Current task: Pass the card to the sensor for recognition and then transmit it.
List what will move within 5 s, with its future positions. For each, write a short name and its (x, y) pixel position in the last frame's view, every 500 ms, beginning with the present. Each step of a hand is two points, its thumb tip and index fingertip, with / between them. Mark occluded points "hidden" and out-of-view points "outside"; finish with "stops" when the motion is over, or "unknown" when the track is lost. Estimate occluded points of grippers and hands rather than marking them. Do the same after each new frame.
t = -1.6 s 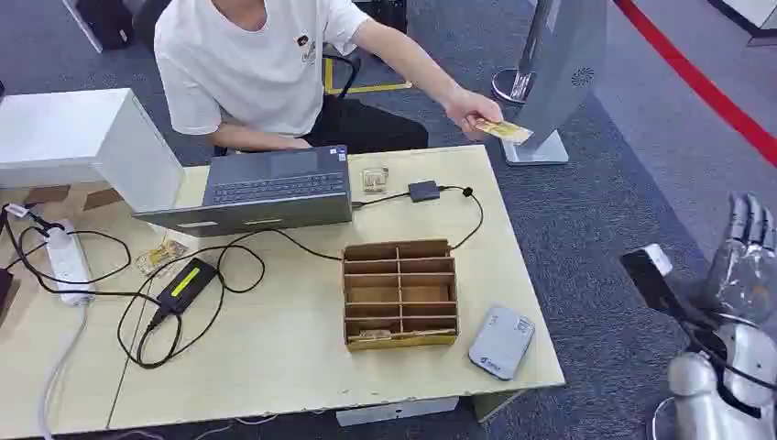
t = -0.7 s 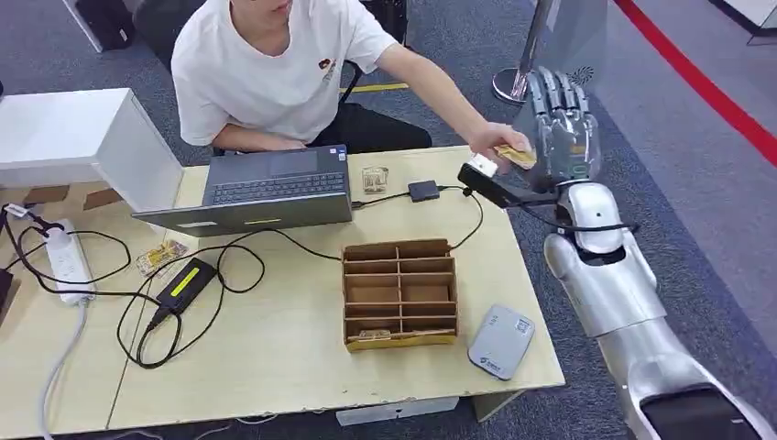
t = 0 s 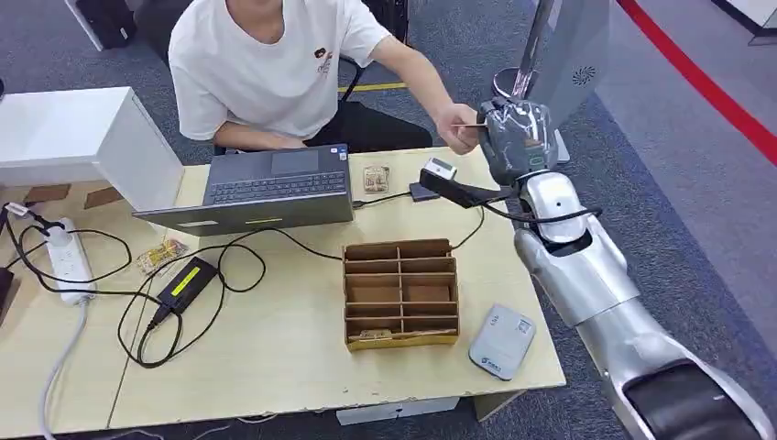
yellow card: (477, 125) (478, 159) (487, 211) (510, 289) (511, 320) (504, 346) (503, 346) (527, 203) (444, 103) (421, 129) (398, 155)
robot hand: (482, 131)/(483, 114) (483, 167)/(486, 151) (493, 221)/(496, 207) (516, 304)/(515, 289) (517, 332)/(516, 318) (509, 357)/(507, 345) (505, 356)/(504, 344) (535, 220)/(543, 205) (452, 115)/(452, 96) (454, 173)/(456, 144) (456, 231)/(460, 192)
human hand on the right: (471, 123)/(470, 135) (338, 53)/(329, 58) (267, 8)/(254, 9) (289, 0)/(277, 0) (263, 100)/(266, 117) (303, 142)/(308, 150) (308, 143)/(314, 150) (362, 100)/(368, 119) (450, 63)/(442, 95) (420, 102)/(424, 127) (391, 142)/(405, 159)

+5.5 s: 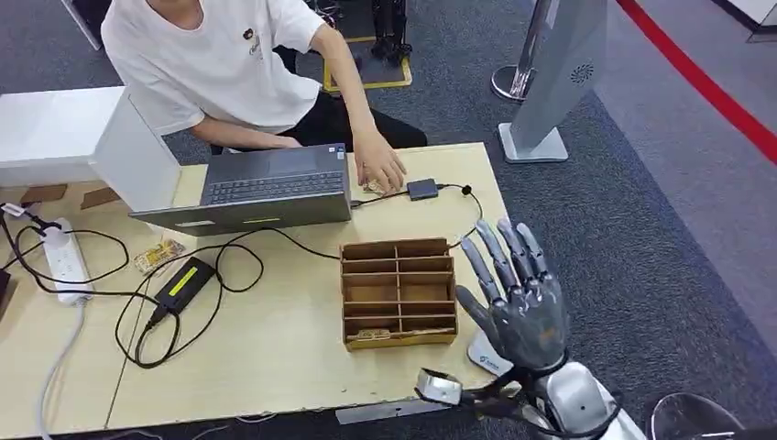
robot hand: (459, 289)/(464, 241) (450, 357)/(440, 298) (435, 389)/(416, 323) (410, 367)/(392, 301) (397, 351)/(381, 283) (409, 368)/(394, 300) (419, 369)/(409, 304) (414, 360)/(406, 293) (413, 359)/(406, 292) (421, 349)/(414, 283) (428, 339)/(423, 301)

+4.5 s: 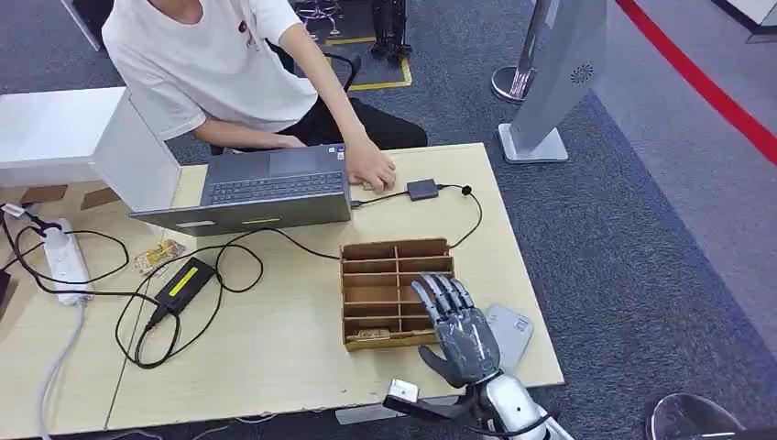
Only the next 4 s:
yellow card: (429, 333) (433, 330) (436, 330) (437, 334) (439, 328) (447, 314) (451, 288) (453, 259) hidden
robot hand: (421, 349)/(414, 283) (428, 339)/(423, 301) (433, 333)/(430, 316) (432, 337)/(427, 320) (435, 329)/(430, 312) (442, 311)/(437, 292) (446, 284)/(441, 263) (447, 253)/(441, 232) (451, 129)/(446, 104)
human hand on the right: (359, 182)/(380, 191) (359, 182)/(380, 191) (359, 182)/(380, 191) (359, 182)/(380, 191) (359, 182)/(380, 191) (359, 182)/(380, 191) (377, 207)/(401, 209) (406, 248)/(437, 238) (445, 146)/(466, 165)

